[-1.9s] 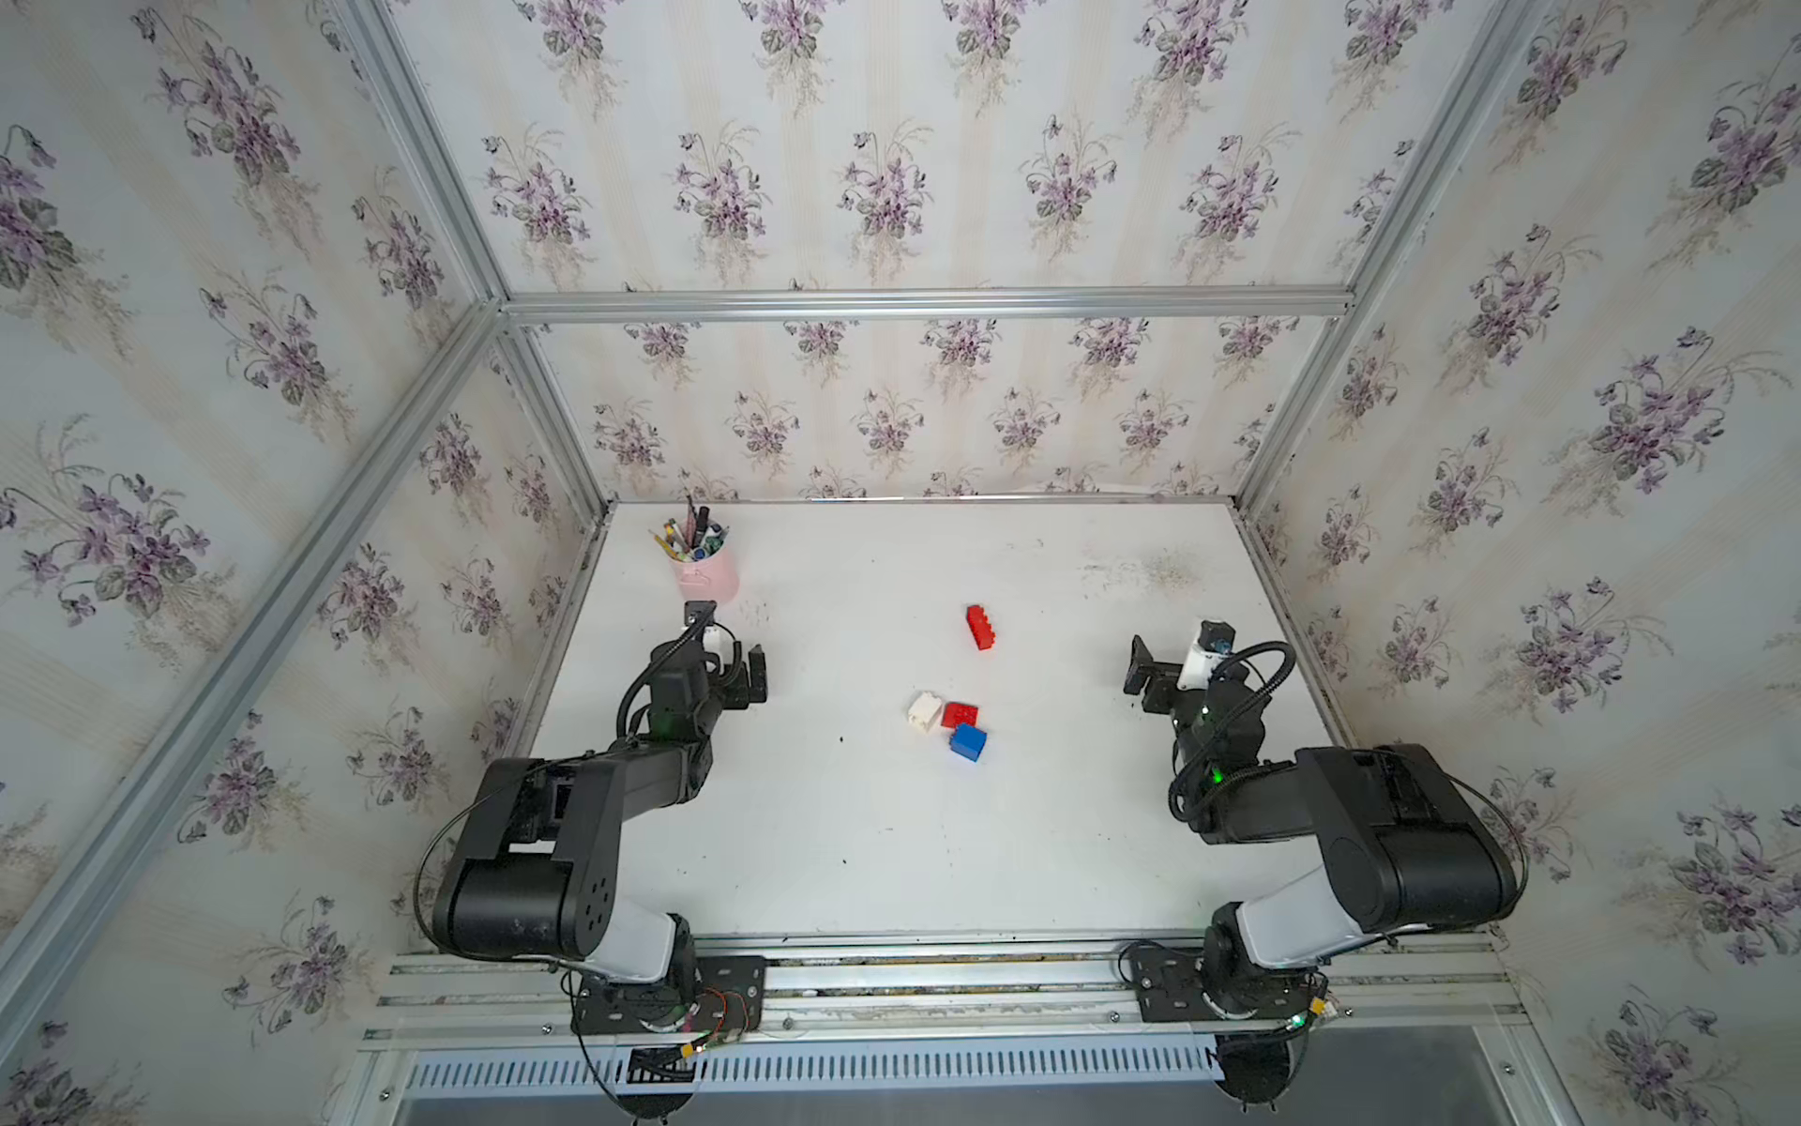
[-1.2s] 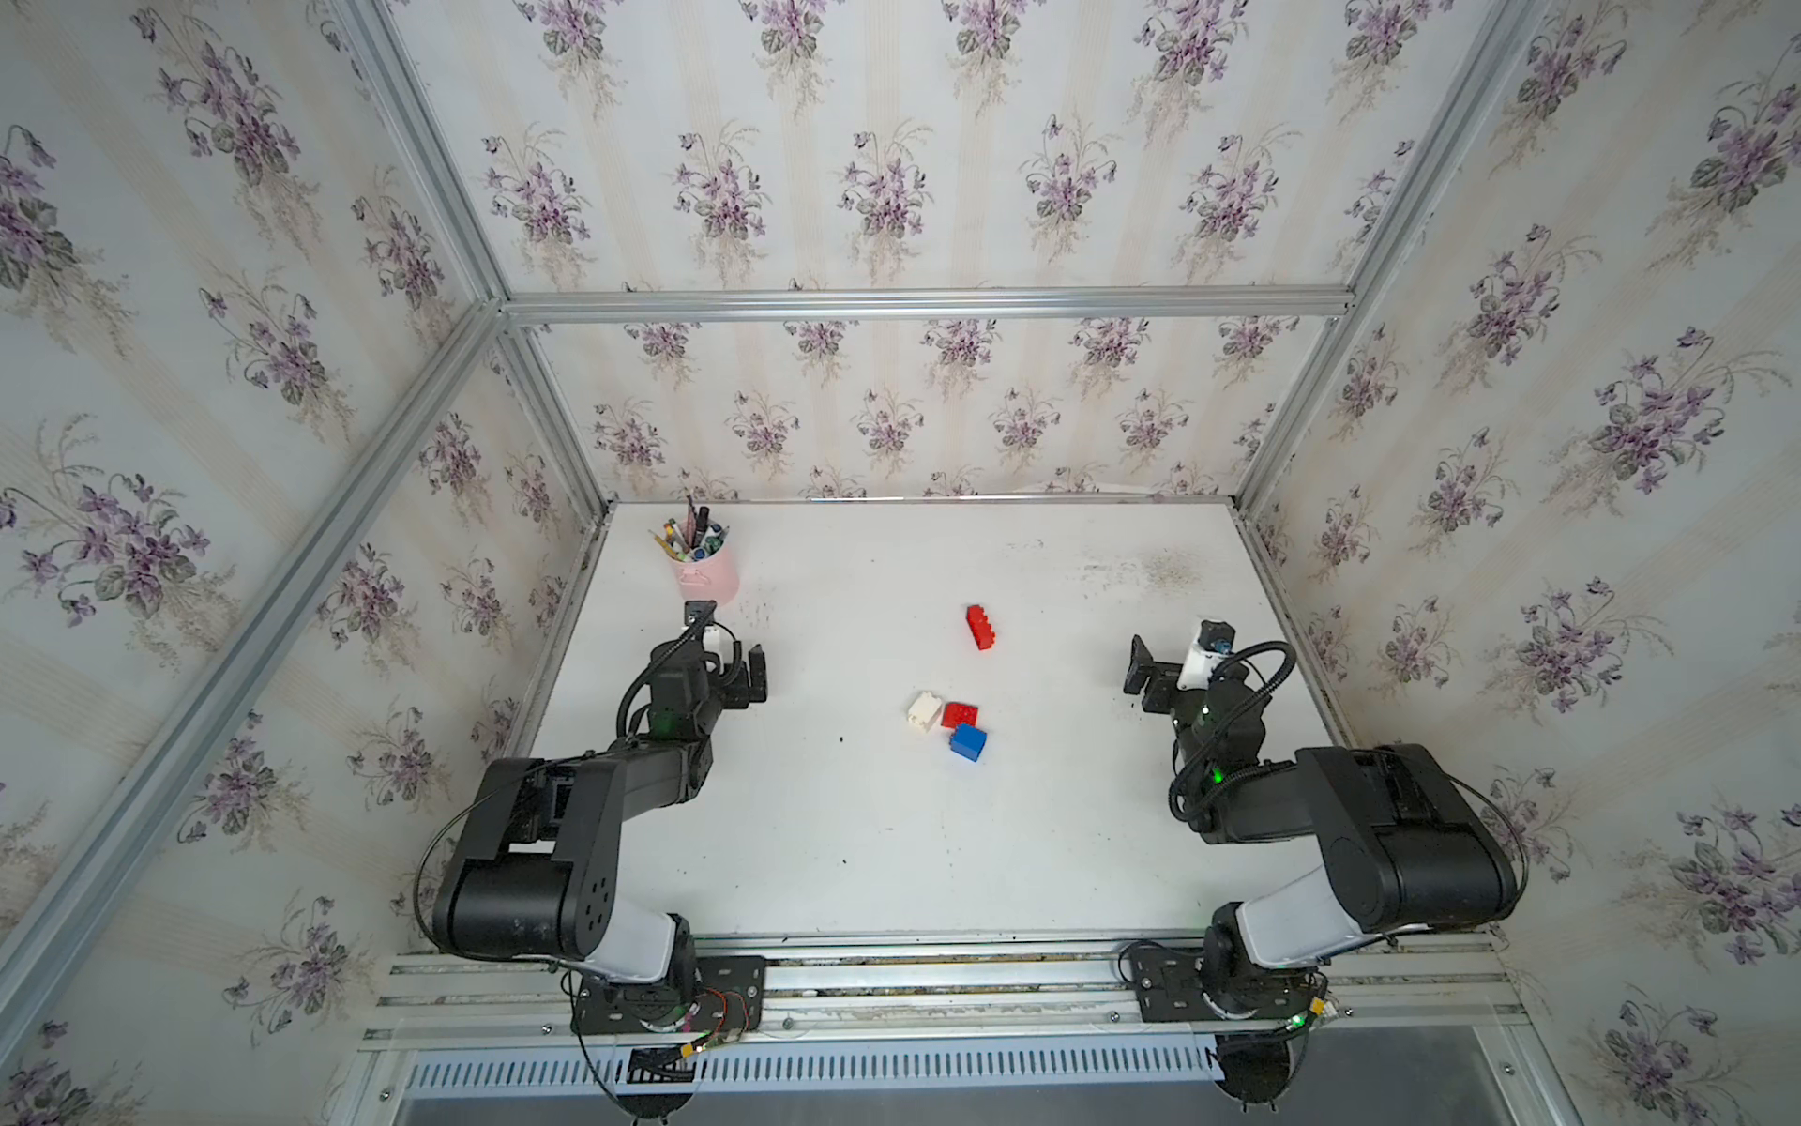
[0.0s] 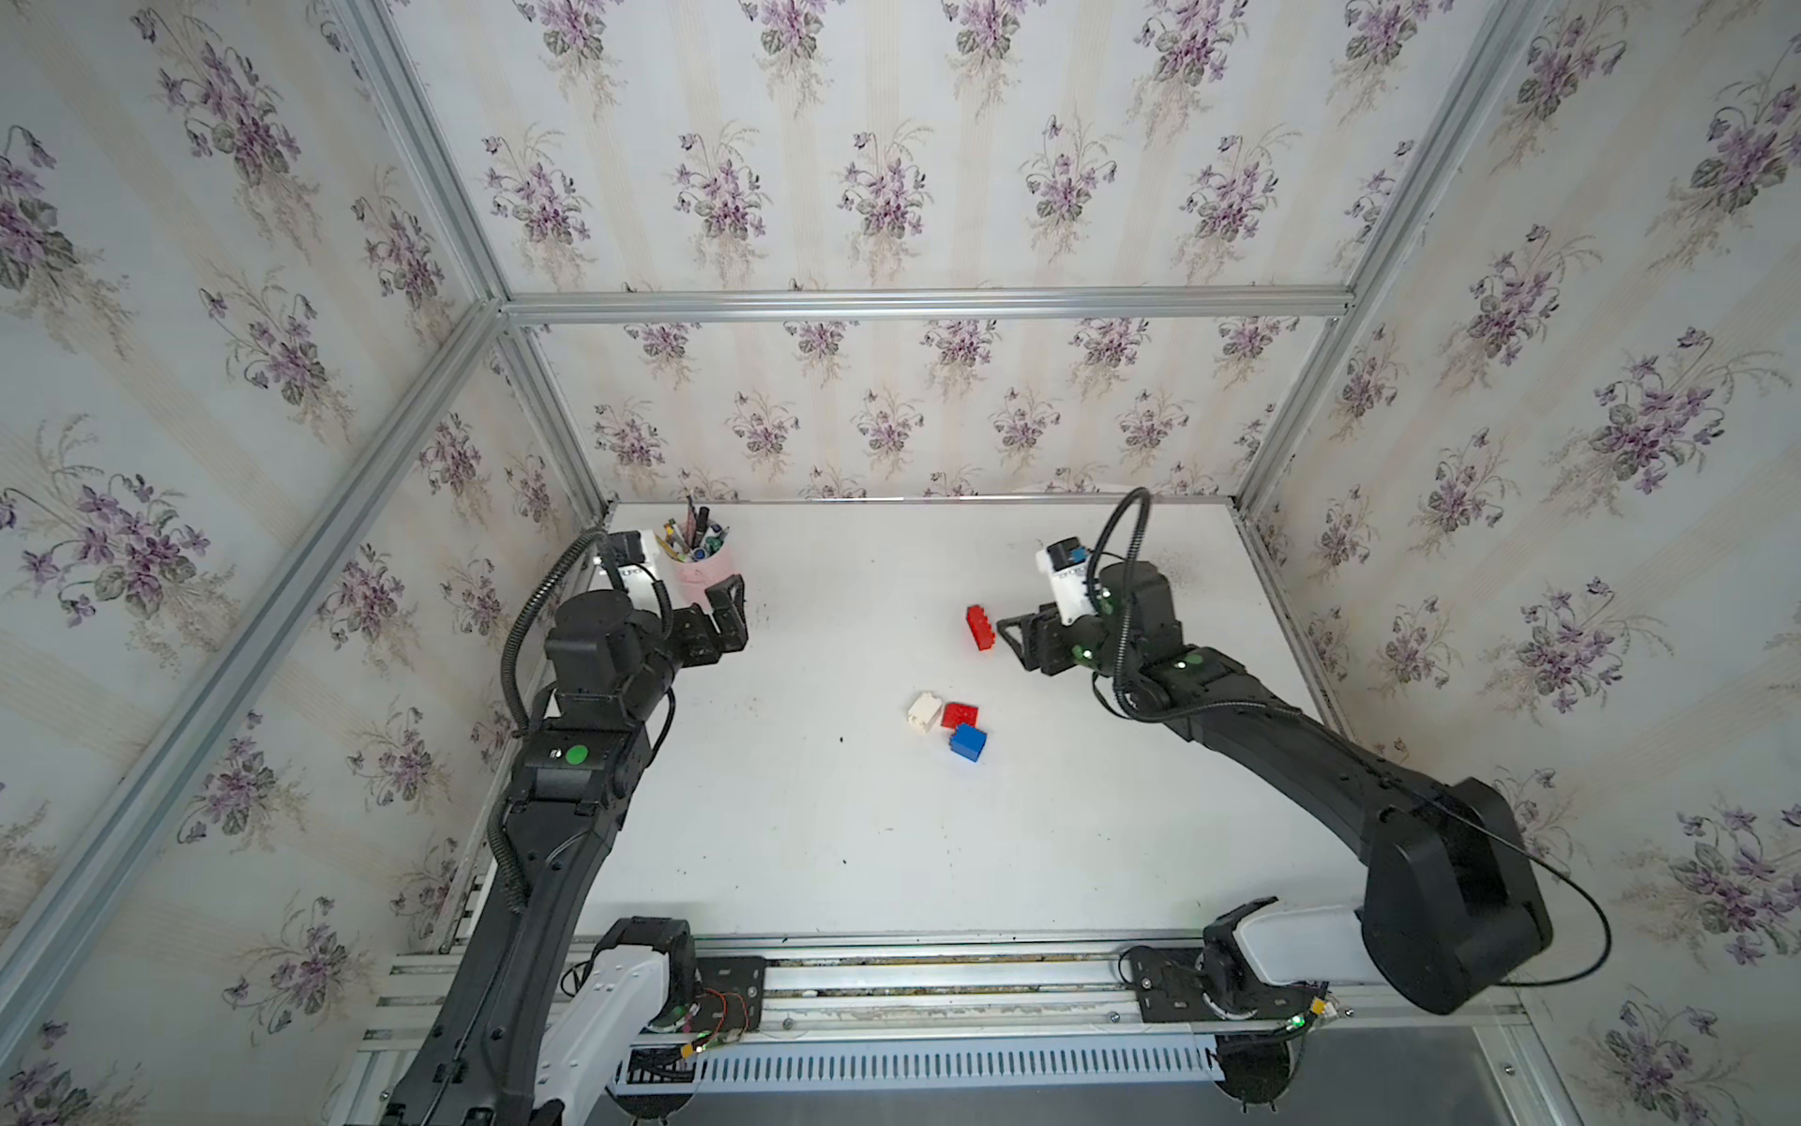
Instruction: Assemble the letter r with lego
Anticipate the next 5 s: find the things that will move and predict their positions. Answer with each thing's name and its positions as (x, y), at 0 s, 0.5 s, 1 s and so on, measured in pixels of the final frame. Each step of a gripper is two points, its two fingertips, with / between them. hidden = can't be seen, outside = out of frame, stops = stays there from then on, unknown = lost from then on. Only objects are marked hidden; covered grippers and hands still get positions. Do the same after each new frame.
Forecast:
robot's left gripper: (665, 590)/(739, 579) (694, 617)/(764, 607) (700, 627)/(768, 615) (701, 634)/(769, 620) (704, 639)/(771, 624) (707, 642)/(774, 626) (709, 643)/(775, 627) (763, 631)/(826, 623) (849, 657)/(895, 659) (861, 676)/(898, 677) (893, 696)/(902, 697)
robot's right gripper: (1003, 623)/(1042, 609) (952, 728)/(980, 696) (957, 730)/(975, 710) (961, 742)/(978, 724) (960, 745)/(977, 726) (956, 743)/(972, 725) (956, 739)/(969, 725) (959, 754)/(972, 740) (938, 766)/(953, 754) (929, 756)/(955, 740) (943, 715)/(945, 714)

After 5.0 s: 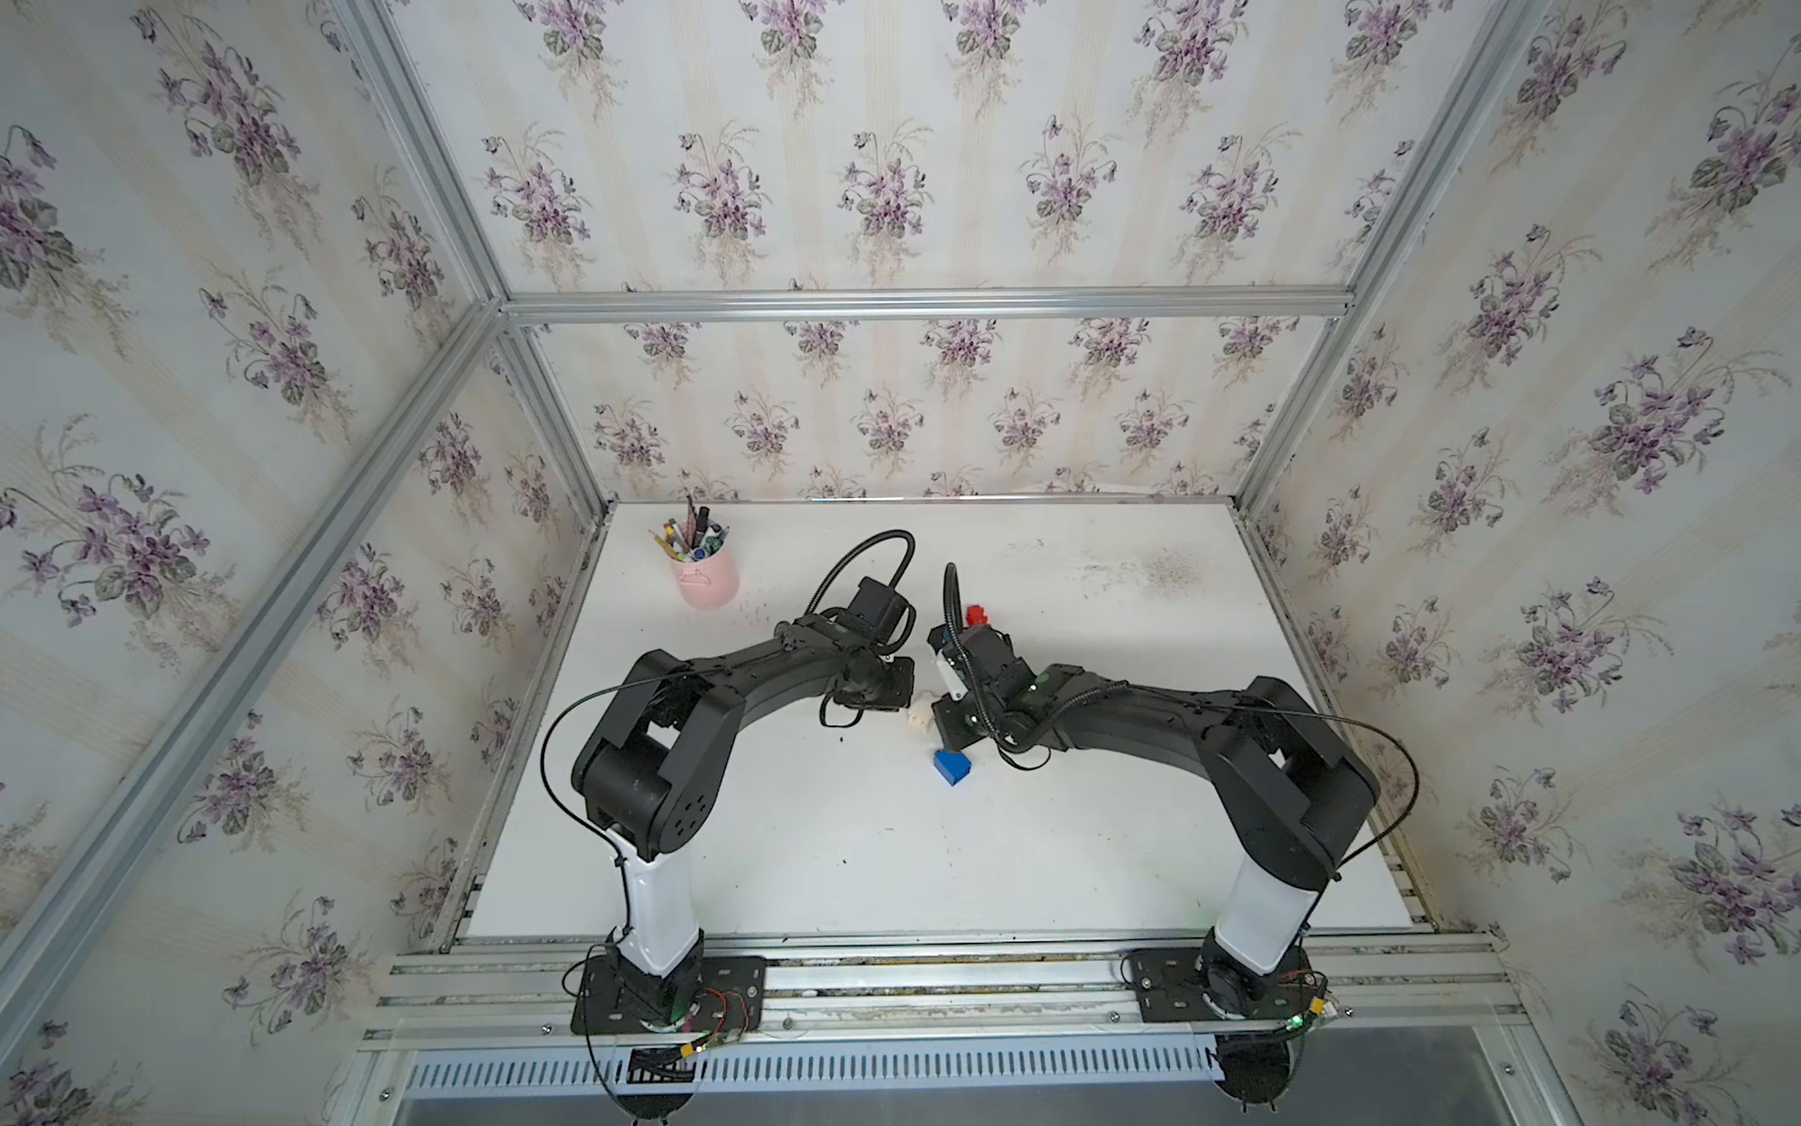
robot's left gripper: (893, 696)/(902, 697) (905, 707)/(909, 708) (911, 722)/(915, 721) (889, 670)/(898, 670) (901, 658)/(903, 657) (910, 670)/(911, 670) (919, 681)/(919, 681) (923, 689)/(924, 689) (919, 696)/(919, 696) stops
robot's right gripper: (943, 715)/(945, 714) (939, 702)/(941, 701) (936, 699)/(938, 698) (958, 694)/(972, 688) (974, 774)/(993, 770) (961, 799)/(973, 797) (948, 781)/(960, 779) (943, 768)/(953, 765) (940, 768)/(949, 766) (942, 755)/(971, 747) (945, 754)/(976, 735)

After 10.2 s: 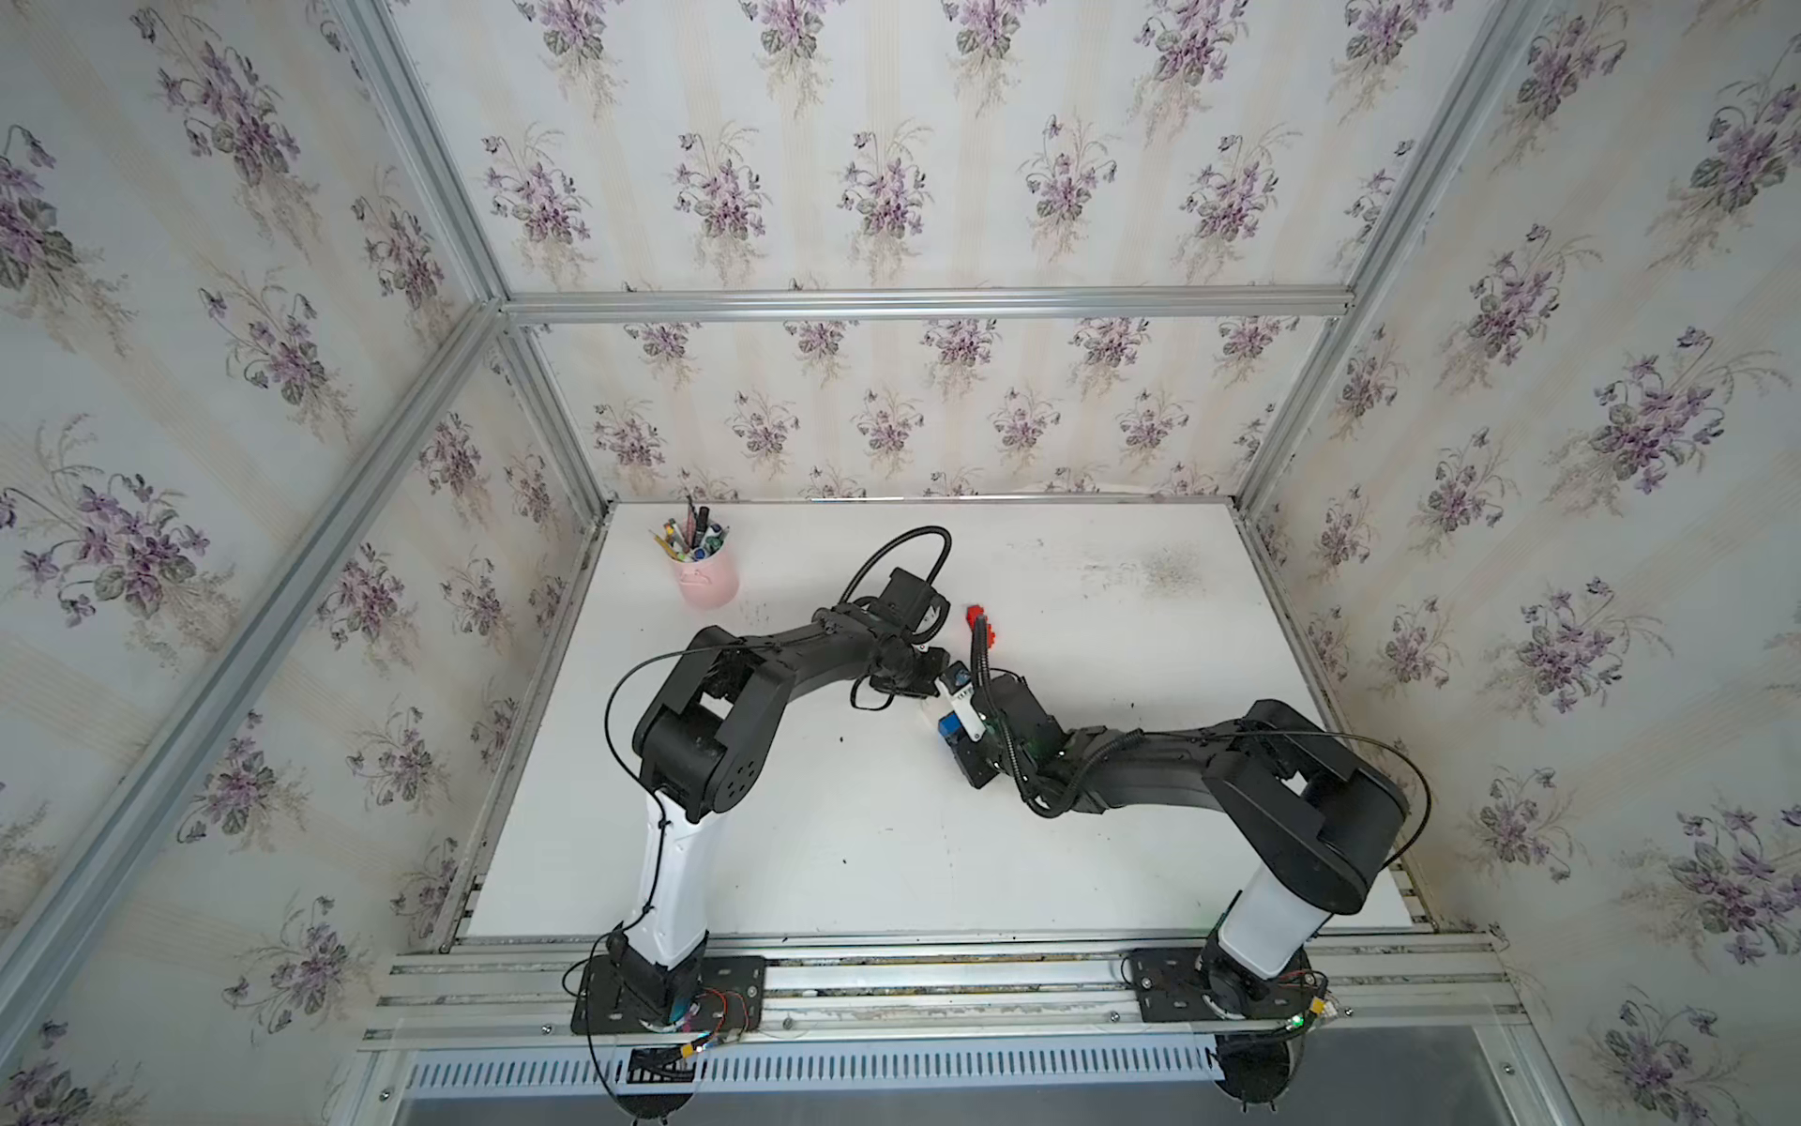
blue lego brick: (954, 729) (960, 735) (979, 760) (982, 757) (982, 757) (985, 757) (985, 754) (980, 757) (974, 753) stops
white lego brick: (937, 707) (946, 712) (957, 732) (958, 735) (960, 735) (960, 738) (962, 735) (966, 730) (959, 727) (946, 721) (946, 721)
robot's left gripper: (937, 696)/(937, 696) (947, 699)/(948, 699) (949, 722)/(950, 722) (942, 724)/(943, 724) (946, 728)/(947, 728) (951, 732)/(951, 732) (954, 731)/(954, 731) (967, 722)/(968, 722) (922, 707)/(948, 704) (899, 697)/(929, 694) (842, 703)/(870, 692)
robot's right gripper: (950, 734)/(966, 723) (948, 736)/(968, 723) (956, 710)/(982, 696) (1022, 751)/(1024, 750) (1006, 786)/(1008, 785) (993, 774)/(995, 773) (989, 775)/(991, 774) (976, 780)/(978, 779) (985, 766)/(994, 762) (954, 722)/(972, 713) (933, 706)/(966, 685)

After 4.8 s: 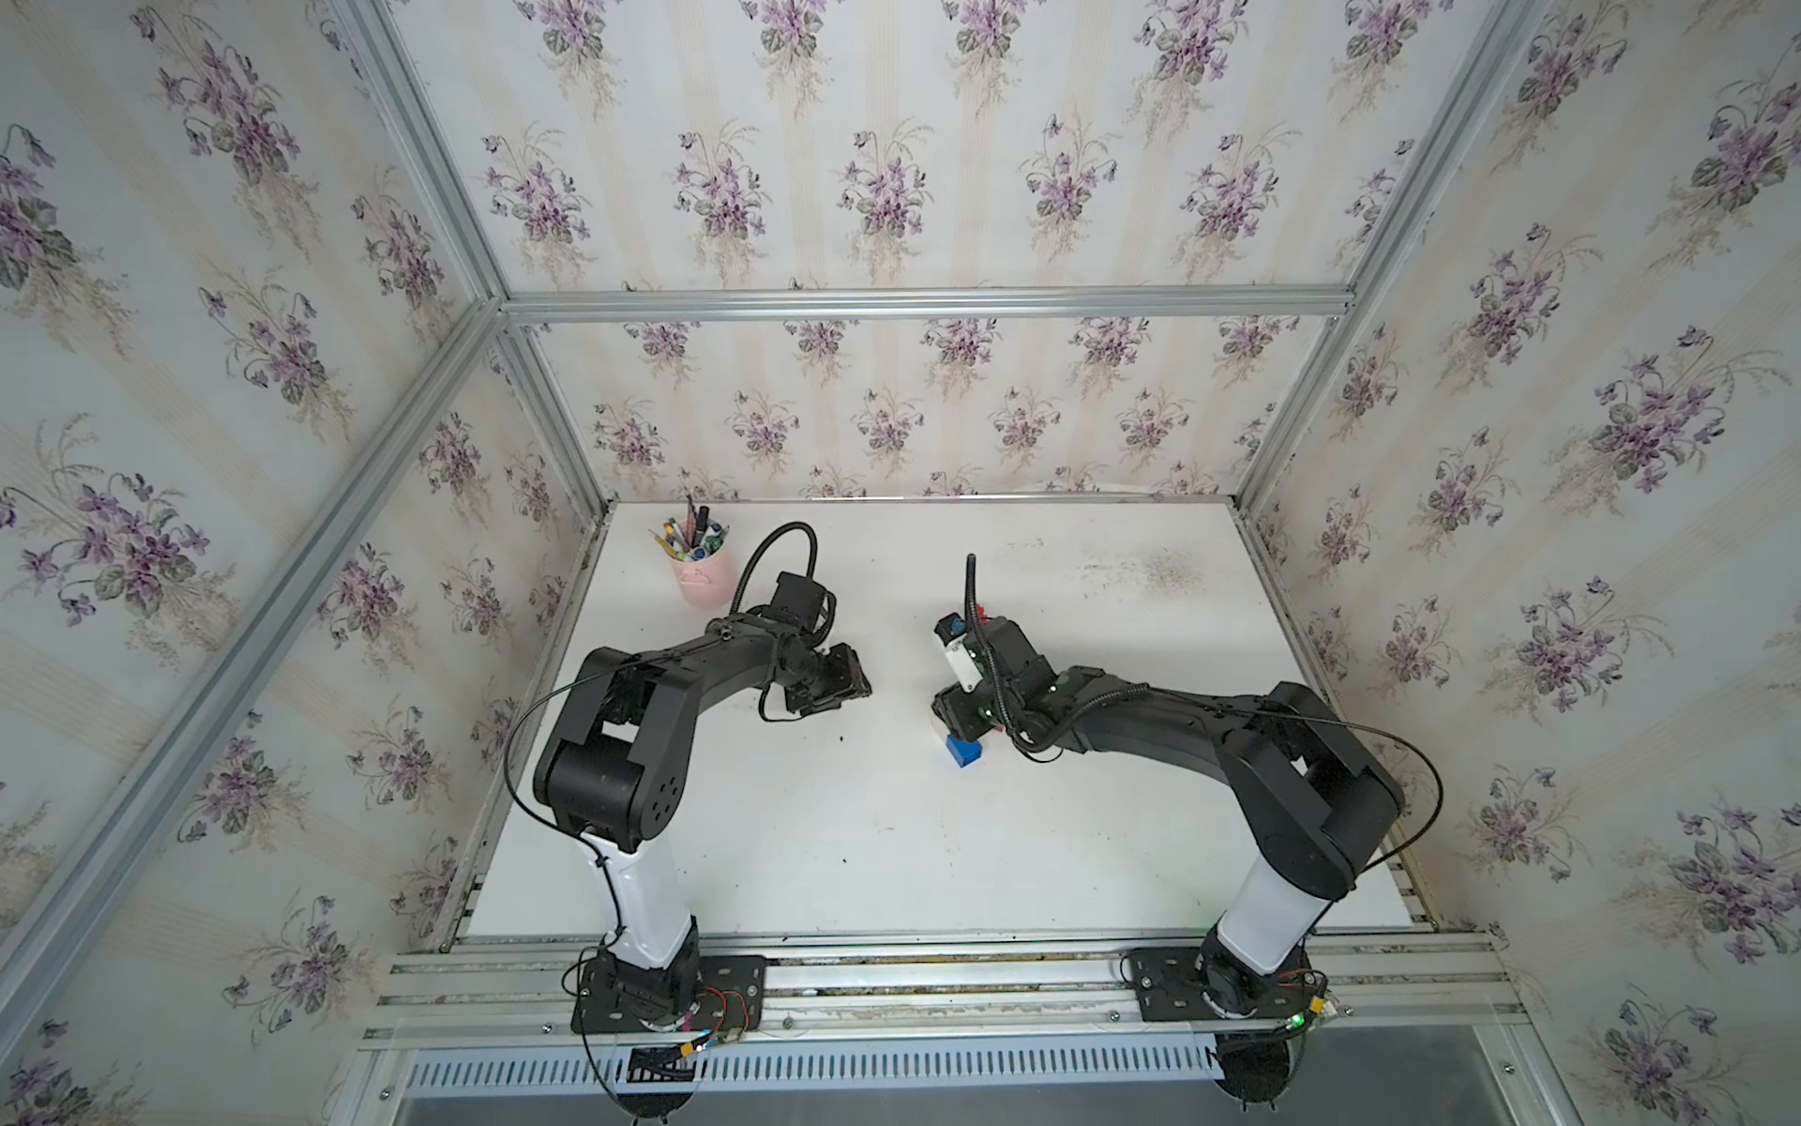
blue lego brick: (962, 749) (962, 749) (965, 749) (940, 737) (915, 725) hidden (900, 729) stops
white lego brick: (946, 721) hidden hidden hidden (906, 690) (888, 700) (875, 713) stops
robot's left gripper: (842, 702)/(871, 691) (849, 701)/(876, 688) (851, 700)/(878, 687) (845, 702)/(872, 690) (806, 651)/(835, 642) (785, 649)/(814, 641) (783, 660)/(814, 653) (780, 659)/(812, 651) (767, 660)/(802, 651) (760, 659)/(796, 651) (749, 669)/(786, 659)
robot's right gripper: (936, 707)/(966, 688) (936, 720)/(967, 699) (932, 727)/(957, 709) (930, 709)/(948, 697) (891, 693)/(906, 684) (870, 716)/(887, 703) (871, 711)/(898, 695) (882, 720)/(920, 697) (916, 580)/(917, 579) (867, 571)/(868, 570) (837, 658)/(853, 631)

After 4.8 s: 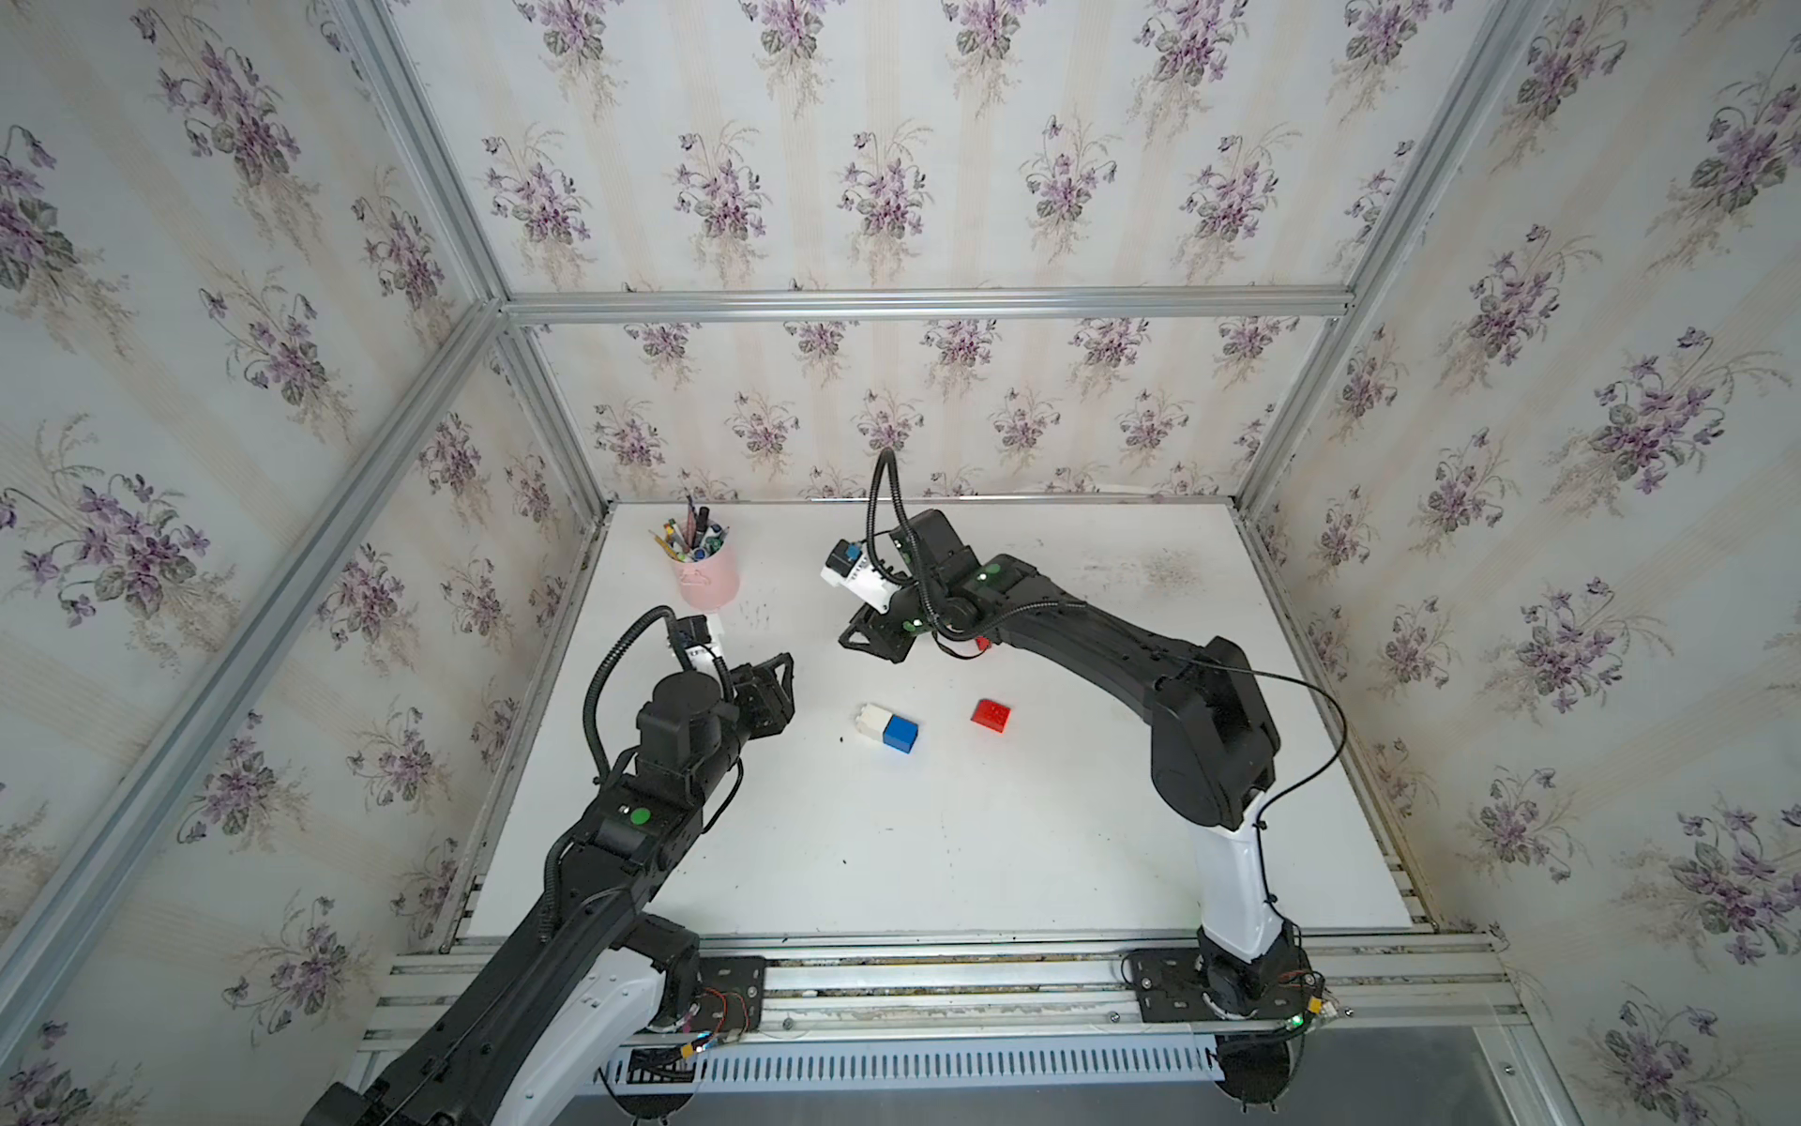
robot's right gripper: (844, 640)/(854, 623) (838, 689)/(853, 659) (852, 722)/(868, 687) (859, 738)/(874, 705) (856, 730)/(868, 703) (858, 726)/(866, 707) (858, 692)/(867, 676) (857, 718)/(868, 703) (862, 696)/(878, 684) (862, 703)/(878, 691) (861, 724)/(891, 705)

